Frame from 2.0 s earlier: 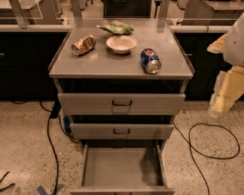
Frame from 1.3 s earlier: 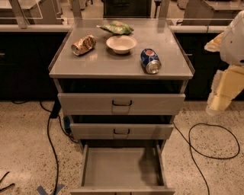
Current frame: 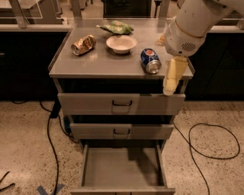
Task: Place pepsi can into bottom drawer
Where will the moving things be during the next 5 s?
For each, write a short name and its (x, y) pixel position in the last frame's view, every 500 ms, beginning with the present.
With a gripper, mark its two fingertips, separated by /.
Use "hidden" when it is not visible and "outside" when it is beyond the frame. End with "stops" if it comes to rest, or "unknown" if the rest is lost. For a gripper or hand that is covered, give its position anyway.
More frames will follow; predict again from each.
robot gripper: (168, 93)/(157, 43) (157, 82)/(145, 36) (153, 79)/(140, 34) (150, 80)/(137, 37) (144, 82)/(131, 41) (143, 77)/(134, 38) (149, 70)/(140, 34) (160, 66)/(152, 30) (171, 66)/(159, 30) (167, 65)/(156, 29) (162, 67)/(152, 32)

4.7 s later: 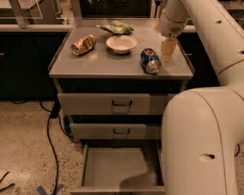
blue pepsi can: (151, 61) (151, 61) (151, 61) (151, 60) (150, 59) (150, 59) (149, 58) (149, 58) (156, 55) (166, 50) (176, 45)
robot gripper: (166, 65)/(155, 29) (160, 68)/(150, 34) (154, 72)/(146, 39) (153, 73)/(146, 42) (152, 73)/(145, 44) (152, 72)/(145, 45) (150, 70)/(146, 47) (150, 70)/(146, 47) (157, 68)/(152, 42) (168, 64)/(161, 36) (179, 61)/(170, 29)

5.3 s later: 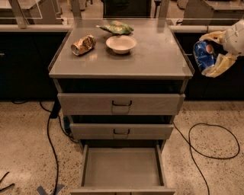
blue pepsi can: (205, 58) (203, 58) (199, 66) (194, 78) (189, 86) (182, 93) (170, 105) (168, 113) (164, 123) (158, 134) (152, 144)
robot gripper: (208, 75)/(200, 39) (206, 76)/(198, 40) (202, 83)/(193, 48) (199, 94)/(187, 61) (195, 102)/(182, 68) (188, 110)/(174, 75) (176, 121)/(162, 86) (176, 129)/(160, 95) (172, 139)/(155, 106) (165, 150)/(150, 118) (159, 160)/(145, 129)

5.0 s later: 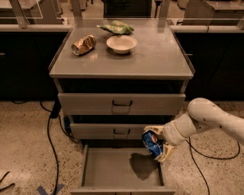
blue pepsi can: (152, 144) (151, 148) (147, 154) (142, 161) (137, 168) (134, 172) (133, 174) (135, 176) (134, 175) (132, 173) (130, 172)
robot gripper: (159, 160)/(145, 129) (157, 164)/(142, 133) (154, 169)/(138, 140) (149, 175)/(134, 147) (144, 181)/(130, 155) (142, 184)/(128, 159) (141, 185)/(128, 161) (142, 187)/(129, 163) (141, 187)/(128, 163) (139, 185)/(127, 162) (137, 182)/(125, 161)

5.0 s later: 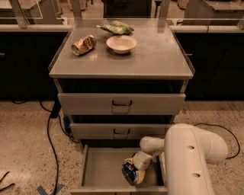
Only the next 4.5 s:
blue pepsi can: (130, 172) (128, 171) (125, 170) (125, 170) (125, 170) (125, 171) (127, 174) stops
robot gripper: (137, 182)/(125, 161) (134, 181)/(122, 160) (131, 179)/(119, 160) (131, 179)/(119, 160) (131, 179)/(119, 160) (132, 180)/(119, 160) (135, 182)/(118, 158) (136, 183)/(119, 158) (139, 184)/(124, 157) (142, 185)/(128, 156)

